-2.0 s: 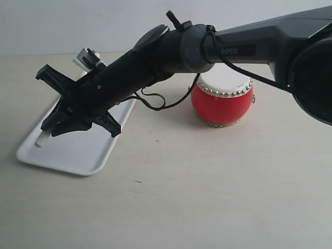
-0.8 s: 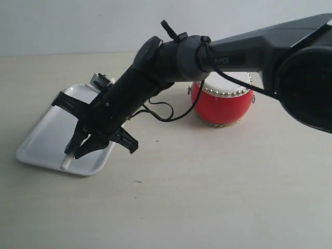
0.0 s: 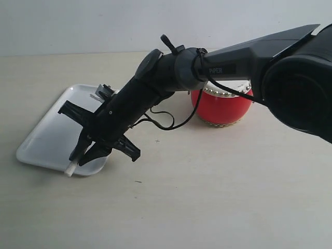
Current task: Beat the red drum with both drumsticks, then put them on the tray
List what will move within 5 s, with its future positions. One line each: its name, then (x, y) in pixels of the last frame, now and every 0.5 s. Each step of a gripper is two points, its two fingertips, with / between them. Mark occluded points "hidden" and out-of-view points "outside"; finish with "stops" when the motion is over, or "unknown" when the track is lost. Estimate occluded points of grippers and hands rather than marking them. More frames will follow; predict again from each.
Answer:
white wooden drumstick: (93, 132) (101, 126) (100, 126) (96, 129) stops
white wooden drumstick: hidden hidden hidden hidden hidden hidden hidden (17, 122) (26, 121) (42, 100) (49, 98)
robot's left gripper: outside outside outside outside outside outside outside/(7, 163) (39, 164)/(47, 163) (32, 155)/(39, 154) (50, 122)/(57, 122) (51, 127)/(58, 128)
robot's right gripper: (73, 158)/(81, 163) (81, 151)/(89, 155) (82, 151)/(89, 156) (80, 150)/(96, 159) (77, 138)/(91, 143) (111, 89)/(111, 89) (156, 97)/(156, 97) (198, 113)/(198, 113) (181, 150)/(181, 150) (191, 148)/(191, 148) (191, 137)/(191, 136)

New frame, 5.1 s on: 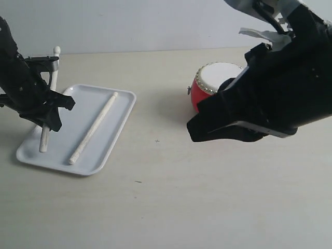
white wooden drumstick: (94, 128) (94, 128) (94, 128) (94, 128) (94, 128) (94, 128) (97, 129) (103, 130) (110, 132) stops
white wooden drumstick: (50, 100) (55, 104) (58, 105) (55, 104) (56, 109) (62, 115) (78, 123) (89, 127) stops
robot's left gripper: (52, 129)/(59, 129) (56, 130)/(62, 130) (60, 129)/(67, 129) (53, 129)/(59, 129) (54, 131)/(61, 132) (57, 134)/(63, 134) (53, 137)/(80, 136) (59, 70)/(59, 70) (63, 89)/(63, 89) (69, 91)/(69, 91) (72, 92)/(72, 92)
robot's right gripper: (190, 133)/(190, 133) (188, 126)/(189, 126) (185, 115)/(185, 115) (184, 112)/(184, 112) (183, 119)/(184, 119) (186, 132)/(186, 132) (186, 132)/(186, 132) (186, 103)/(186, 103) (193, 85)/(193, 85) (207, 97)/(207, 97) (215, 123)/(215, 123)

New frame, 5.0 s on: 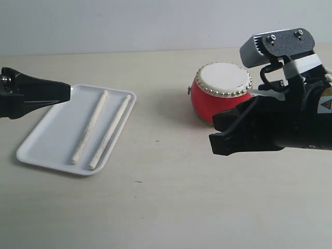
robot's left gripper: (72, 92)/(72, 92) (72, 91)/(72, 92) (32, 54)/(32, 54) outside outside outside outside outside outside stops

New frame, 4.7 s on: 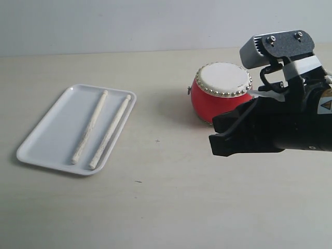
robot's right gripper: (215, 126)/(215, 126) (215, 126)/(215, 126) (218, 115)/(219, 115) outside outside outside outside outside outside outside outside

